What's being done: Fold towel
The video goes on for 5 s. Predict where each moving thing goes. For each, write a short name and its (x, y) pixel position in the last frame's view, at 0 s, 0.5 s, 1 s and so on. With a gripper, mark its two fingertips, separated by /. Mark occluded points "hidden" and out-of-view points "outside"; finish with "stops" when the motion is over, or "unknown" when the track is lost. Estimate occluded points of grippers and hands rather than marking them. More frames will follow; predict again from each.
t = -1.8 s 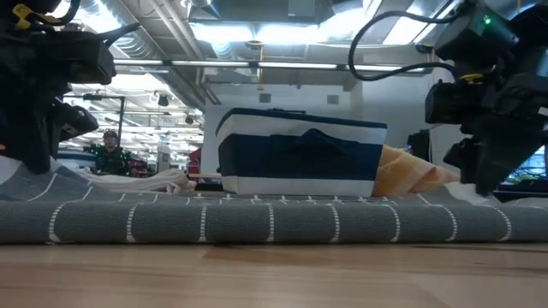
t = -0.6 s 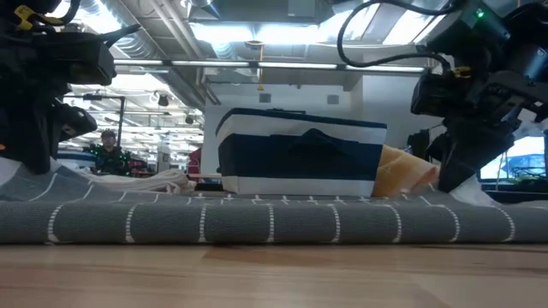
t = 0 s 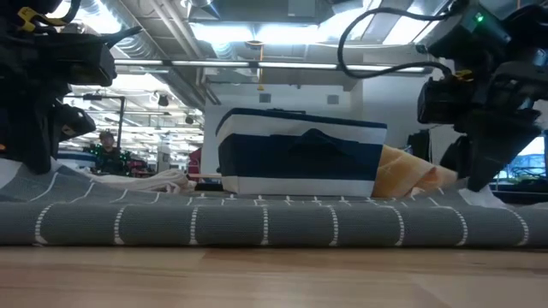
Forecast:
grey checked towel: (265, 216) (265, 216) (262, 205) (259, 195) (255, 194) (253, 202) (253, 203) (253, 205) (253, 207) (254, 208) (259, 208)
robot's left gripper: (43, 172)/(42, 172) (43, 172)/(42, 172) (48, 158)/(47, 157) (61, 159)/(61, 159) (82, 155)/(81, 155) (90, 139)/(85, 137) (30, 212)/(16, 214) (8, 163)/outside (214, 109)/(210, 105) (230, 181)/(224, 184) (274, 190)/(271, 191)
robot's right gripper: (472, 191)/(463, 200) (464, 195)/(462, 197) (449, 180)/(448, 180) (427, 166)/(427, 166) (416, 168)/(415, 167) (415, 156)/(407, 152) (423, 192)/(410, 188) (444, 160)/(425, 170) (447, 127)/(443, 142) (459, 189)/(471, 210) (447, 200)/(462, 224)

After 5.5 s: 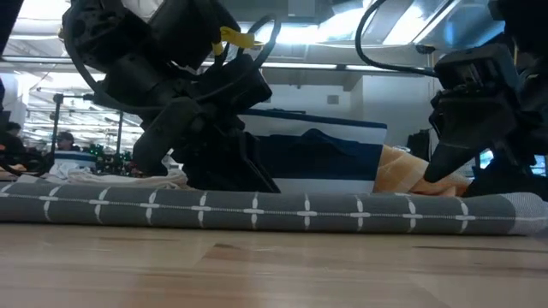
grey checked towel: (264, 209) (243, 203) (222, 198) (206, 194) (209, 196) (198, 191) (188, 193) (184, 193) (180, 192) (177, 192) (174, 194)
robot's left gripper: (282, 211)/(278, 215) (281, 213)/(277, 216) (281, 211)/(277, 215) (279, 163)/(272, 163) (185, 214)/(176, 217) (245, 206)/(240, 207) (115, 162)/(101, 161) (157, 212)/(145, 214) (168, 208)/(158, 210) (85, 182)/(68, 182) (92, 194)/(78, 195)
robot's right gripper: (431, 202)/(454, 235) (410, 192)/(420, 208) (383, 149)/(384, 152) (326, 108)/(327, 110) (327, 111)/(328, 113) (255, 81)/(257, 84) (250, 87)/(251, 89) (242, 76)/(243, 78) (195, 95)/(196, 97) (184, 105)/(186, 107) (174, 111)/(185, 130)

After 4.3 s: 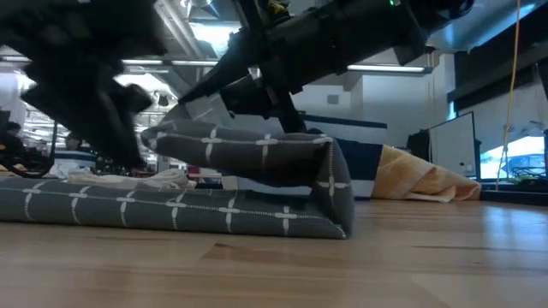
grey checked towel: (178, 192) (175, 194) (172, 195) (171, 195) (171, 195) (171, 195) (171, 195) (164, 194) (140, 189) (116, 186) (94, 188)
robot's left gripper: (138, 166)/(125, 164) (92, 194)/(78, 195) (48, 175)/(27, 171) (123, 101)/(106, 89) (106, 99)/(86, 84) (110, 118)/(59, 100) (96, 168)/(37, 186) (95, 181)/(70, 191) (84, 141)/(83, 141) (35, 157)/(34, 157) (33, 164)/(32, 165)
robot's right gripper: (183, 102)/(184, 105) (181, 128)/(184, 134) (158, 94)/(177, 131) (198, 63)/(213, 95) (231, 92)/(240, 113) (234, 98)/(242, 115) (234, 101)/(244, 116) (236, 105)/(246, 119) stops

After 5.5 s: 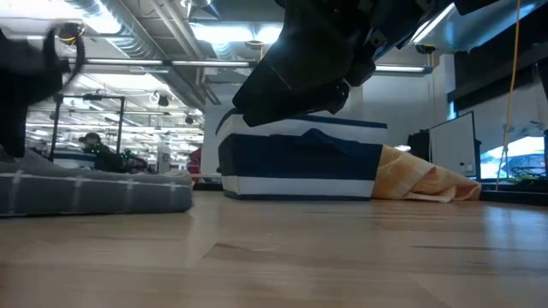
grey checked towel: (73, 189) (83, 190) (103, 193) (144, 195) (144, 195) (64, 195) (37, 194) (34, 193) (34, 190) (49, 190) (52, 189)
robot's left gripper: (16, 158)/outside (10, 130)/outside (25, 212)/outside (106, 167)/(91, 168) (151, 160)/(143, 158) outside (86, 160)/(86, 161) outside (2, 162)/outside (30, 195)/(22, 201) (67, 127)/(58, 129)
robot's right gripper: (238, 107)/(247, 121) (238, 107)/(247, 121) (239, 110)/(249, 123) (212, 91)/(225, 104) (272, 134)/(276, 136) (318, 166)/(316, 162) (301, 153)/(301, 151) (301, 153)/(301, 151) (297, 150)/(298, 149) (297, 151)/(298, 149) (338, 102)/(336, 103)

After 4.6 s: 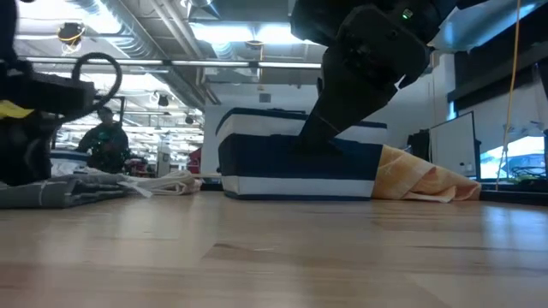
robot's left gripper: (45, 191)/(38, 198) (96, 103)/(88, 104) (192, 67)/(189, 66) (188, 70)/(184, 69) (188, 70)/(184, 69) (189, 70)/(185, 68) (186, 72)/(183, 71) (181, 83)/(178, 83) stops
robot's right gripper: (297, 151)/(298, 149) (367, 88)/(362, 87) (417, 136)/(428, 137) (419, 172)/(433, 178) (406, 156)/(419, 160) (408, 163)/(409, 163) (414, 148)/(414, 148) (444, 154)/(447, 154) (434, 190)/(448, 190) (445, 210)/(452, 209) (424, 151)/(424, 151)

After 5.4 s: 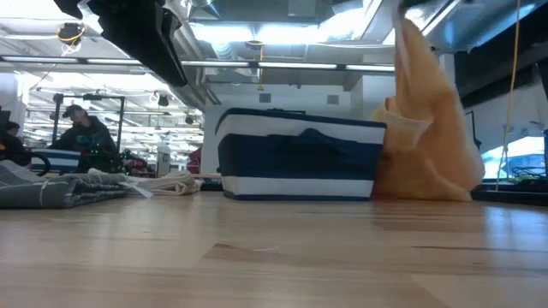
orange checked towel: (426, 135) (434, 124) (432, 122) (390, 155) (347, 188) (302, 189) (265, 198) (265, 217) (265, 219) (264, 218) (270, 212)
navy and white striped basket: (299, 156) (288, 155) (280, 155) (280, 155) (280, 155) (273, 154) (264, 153) (257, 151) stops
robot's left gripper: (185, 85)/(181, 85) (214, 57)/(212, 53) (221, 57)/(217, 48) (221, 51)/(216, 40) (224, 60)/(220, 47) (217, 181)/(209, 186) (213, 173)/(202, 177) (233, 143)/(224, 141) (230, 148)/(222, 146) (229, 148)/(220, 147) (255, 60)/(249, 49)
robot's right gripper: (400, 12)/(400, 12) outside outside (256, 64)/(257, 67) (393, 51)/(371, 83) (430, 218)/(427, 207) (458, 225)/(421, 240) (491, 76)/(466, 87) outside/(541, 192) (532, 220)/(518, 208) (428, 37)/(428, 37)

